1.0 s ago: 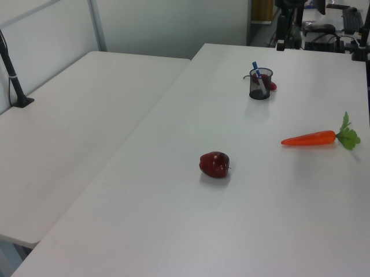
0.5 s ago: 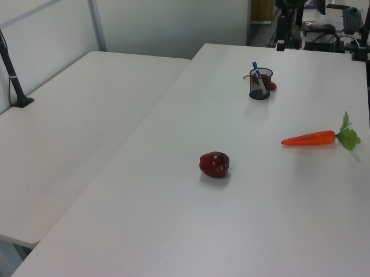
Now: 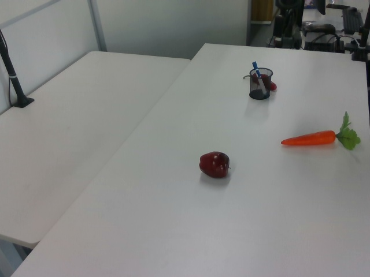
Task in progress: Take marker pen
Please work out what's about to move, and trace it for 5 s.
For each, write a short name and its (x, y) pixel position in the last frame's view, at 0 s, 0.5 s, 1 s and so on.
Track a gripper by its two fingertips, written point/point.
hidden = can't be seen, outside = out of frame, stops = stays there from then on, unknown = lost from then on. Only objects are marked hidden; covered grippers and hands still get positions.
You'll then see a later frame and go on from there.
blue and white marker pen: (260, 78) (260, 78) (260, 78) (260, 78) (260, 78) (260, 78) (259, 73) (258, 59) (247, 48) (234, 81) (240, 112)
gripper: (287, 37)/(278, 47) (276, 43)/(265, 53) (266, 50)/(254, 58) (259, 56)/(250, 61) (256, 61)/(249, 64) (255, 65)/(251, 67) (254, 59)/(251, 60) (253, 41)/(250, 42) (242, 30)/(239, 31) (225, 63)/(222, 64) (225, 103)/(223, 105)

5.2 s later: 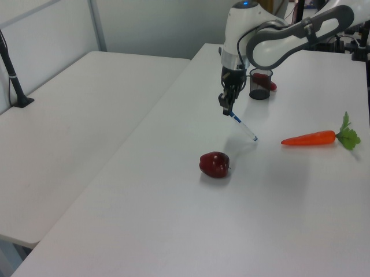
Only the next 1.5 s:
blue and white marker pen: (243, 125) (246, 135) (245, 140) (245, 141)
gripper: (228, 112)/(226, 114) (232, 122)/(228, 128) (234, 112)/(226, 125) (254, 77)/(245, 90)

